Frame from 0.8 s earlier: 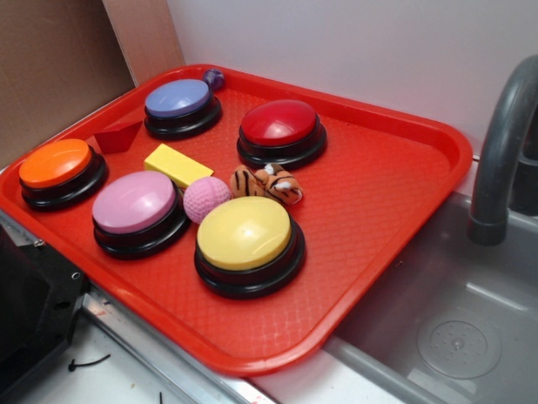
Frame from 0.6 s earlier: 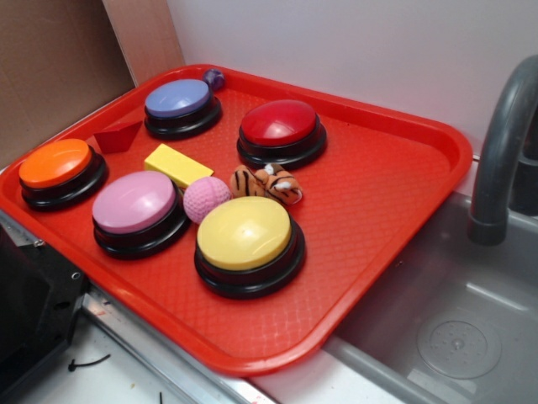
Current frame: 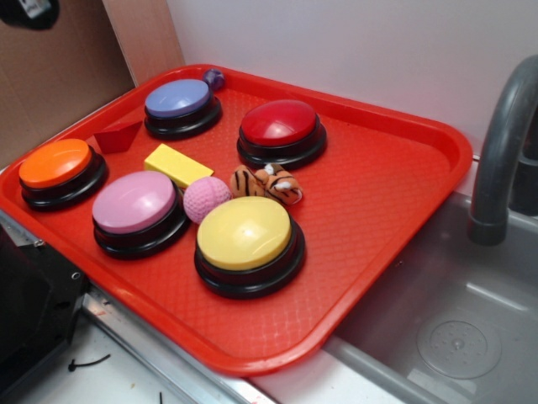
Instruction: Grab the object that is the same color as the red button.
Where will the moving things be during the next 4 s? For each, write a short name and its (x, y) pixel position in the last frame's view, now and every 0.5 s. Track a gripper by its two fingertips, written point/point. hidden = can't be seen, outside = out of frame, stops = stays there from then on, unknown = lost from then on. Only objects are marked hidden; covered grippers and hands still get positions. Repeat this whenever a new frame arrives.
red triangular block: (117, 137) (117, 137) (117, 137) (117, 137) (117, 137) (117, 137) (118, 136) (116, 127) (109, 104)
robot's right gripper: outside/(43, 13) (36, 54)/(85, 55) (67, 92)/(111, 95) (76, 115)/(121, 118) (93, 137)/(139, 141) (102, 139)/(147, 144) (105, 144)/(140, 146) (104, 144)/(137, 145) (105, 77)/(143, 77)

